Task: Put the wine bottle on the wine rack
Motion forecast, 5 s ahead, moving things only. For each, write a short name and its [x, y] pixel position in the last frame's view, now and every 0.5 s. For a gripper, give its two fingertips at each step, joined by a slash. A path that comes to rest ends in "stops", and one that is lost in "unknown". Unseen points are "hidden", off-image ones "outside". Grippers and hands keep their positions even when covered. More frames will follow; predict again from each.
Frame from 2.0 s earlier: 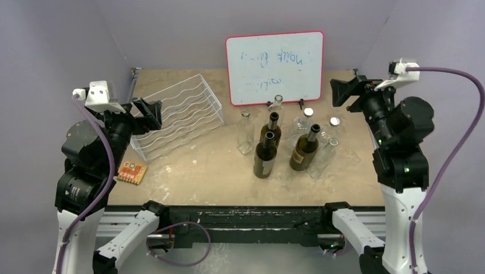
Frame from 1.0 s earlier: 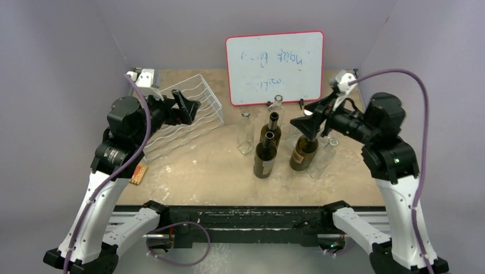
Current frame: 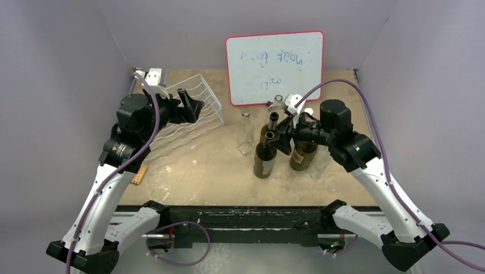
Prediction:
dark wine bottle with white label: [264, 157] [264, 157] [261, 157] [246, 152] [242, 142] [239, 136] [235, 135] [233, 130] [222, 116] [212, 117] [205, 118]
robot's left gripper: [180, 100]/[202, 102] [183, 101]/[204, 103] [187, 106]/[206, 109] [206, 128]/[220, 143] [219, 132]/[229, 147] [230, 129]/[237, 147] [237, 134]/[243, 149] [240, 127]/[245, 143] [220, 110]/[231, 129] [203, 105]/[210, 124] [200, 102]/[204, 121]
robot's right gripper: [268, 141]/[275, 127] [264, 146]/[268, 132] [260, 142]/[262, 135] [251, 128]/[252, 121] [239, 102]/[241, 96] [234, 100]/[236, 95] [229, 98]/[230, 93] [229, 95]/[229, 88] [241, 105]/[245, 86] [251, 100]/[263, 85] [235, 128]/[245, 112]

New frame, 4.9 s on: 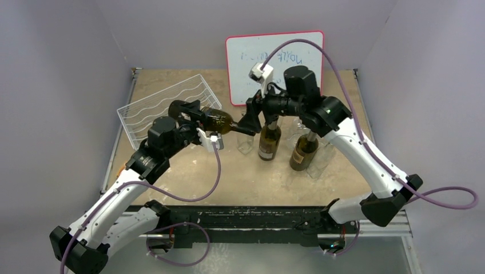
dark wine bottle with white label: [206, 118] [201, 119] [200, 119] [196, 120] [204, 106] [207, 101] [197, 130] [177, 161] [170, 158] [162, 154] [161, 147]
robot's left gripper: [200, 103]/[205, 121] [199, 104]/[202, 122] [196, 105]/[200, 123] [192, 104]/[198, 124] [187, 109]/[193, 131] [174, 102]/[193, 122] [137, 82]/[171, 86] [147, 78]/[179, 80] [145, 80]/[177, 82] [153, 81]/[184, 82] [153, 86]/[183, 86]
robot's right gripper: [238, 123]/[249, 108] [228, 137]/[233, 128] [227, 136]/[230, 130] [226, 136]/[230, 130] [228, 132]/[233, 127] [230, 124]/[235, 119] [221, 149]/[225, 144] [199, 176]/[203, 171] [190, 175]/[195, 171] [176, 177]/[181, 174] [170, 168]/[175, 166]

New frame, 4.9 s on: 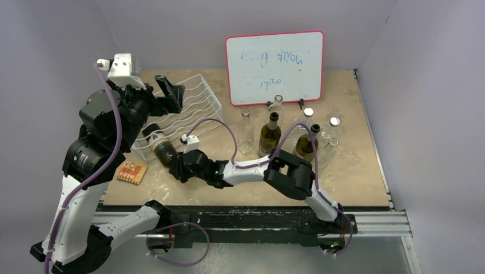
dark wine bottle with white label: [161, 148] [155, 146] [149, 147] [147, 144] stops
clear glass bottle: [246, 134] [246, 134] [246, 134] [246, 134] [246, 134] [246, 134] [246, 134] [246, 134] [238, 137] [230, 139] [219, 133]
robot's left gripper: [153, 86]/[183, 86] [153, 90]/[182, 89] [152, 91]/[182, 90] [152, 92]/[182, 91] [140, 88]/[170, 87] [120, 86]/[151, 87] [155, 104]/[182, 106] [167, 105]/[193, 106] [190, 117]/[213, 125] [214, 128]/[230, 144] [213, 131]/[229, 145]
robot's right gripper: [171, 170]/[176, 168] [160, 164]/[165, 163] [151, 162]/[163, 159] [151, 155]/[161, 152] [154, 143]/[166, 135] [193, 102]/[209, 95] [231, 109]/[249, 105] [238, 114]/[250, 112] [239, 117]/[246, 114] [228, 120]/[235, 117] [222, 114]/[228, 112]

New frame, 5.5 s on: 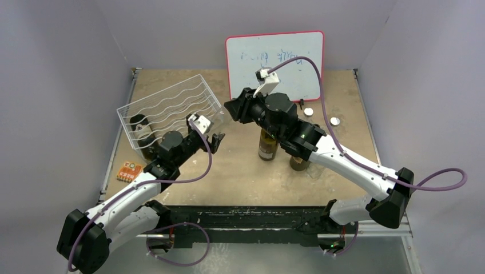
clear glass bottle: [211, 127] [209, 128] [207, 130] [210, 139] [213, 147] [213, 147] [214, 144] [217, 136] [213, 138] [204, 147] [196, 150]
robot's left gripper: [209, 122]/[223, 133] [210, 124]/[220, 134] [204, 123]/[213, 135] [203, 129]/[205, 142] [206, 132]/[207, 145] [205, 133]/[205, 146] [205, 128]/[206, 149] [204, 127]/[208, 150] [182, 99]/[206, 121] [165, 85]/[195, 94] [164, 87]/[194, 93]
robot's right gripper: [226, 103]/[233, 102] [226, 102]/[233, 101] [229, 109]/[245, 101] [233, 134]/[247, 116] [225, 152]/[235, 136] [221, 159]/[226, 150] [220, 158]/[227, 148] [225, 146]/[233, 137] [225, 148]/[234, 139] [216, 159]/[224, 151] [202, 160]/[211, 151]

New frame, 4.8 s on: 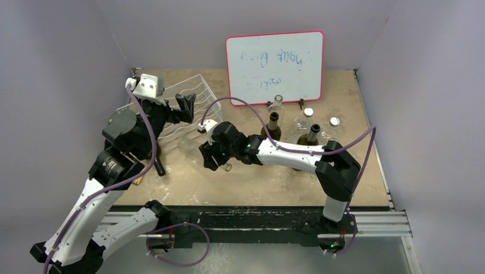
clear glass bottle: [199, 152] [191, 145] [186, 139] [176, 133] [172, 132] [170, 133] [171, 138] stops
robot's left gripper: [164, 87]/[194, 93] [164, 87]/[194, 94] [166, 88]/[195, 94] [166, 89]/[195, 93] [168, 91]/[196, 96] [167, 91]/[196, 96] [156, 85]/[187, 89] [147, 85]/[179, 89] [157, 96]/[187, 101] [176, 104]/[203, 109] [186, 109]/[211, 114]
robot's right gripper: [206, 164]/[215, 155] [197, 157]/[206, 149] [188, 152]/[198, 145] [174, 143]/[185, 138] [167, 140]/[178, 136] [165, 141]/[179, 136] [166, 139]/[181, 134] [190, 100]/[206, 96] [246, 88]/[268, 87] [263, 119]/[283, 114] [266, 121]/[272, 120]

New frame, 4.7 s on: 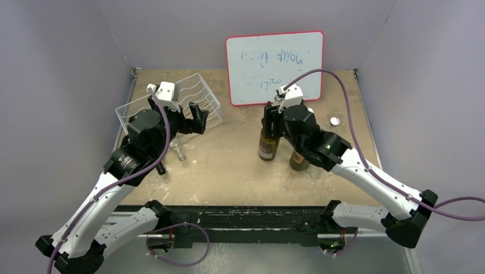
olive wine bottle with silver neck: [270, 139] [265, 138] [252, 134] [242, 132] [237, 133] [236, 134] [234, 131] [225, 131] [217, 139] [211, 142] [209, 144]
robot's left gripper: [181, 106]/[207, 111] [193, 113]/[216, 119] [212, 130]/[230, 142] [222, 137]/[236, 153] [228, 135]/[239, 155] [238, 136]/[244, 153] [232, 129]/[238, 149] [213, 119]/[221, 138] [206, 126]/[211, 145] [201, 127]/[205, 145] [200, 130]/[202, 147]
robot's right gripper: [262, 120]/[279, 115] [266, 121]/[272, 119] [255, 119]/[261, 116] [241, 113]/[247, 109] [235, 117]/[241, 113] [243, 114]/[248, 110] [247, 129]/[257, 114] [251, 119]/[268, 105] [237, 135]/[249, 118] [236, 161]/[244, 146] [234, 159]/[237, 153]

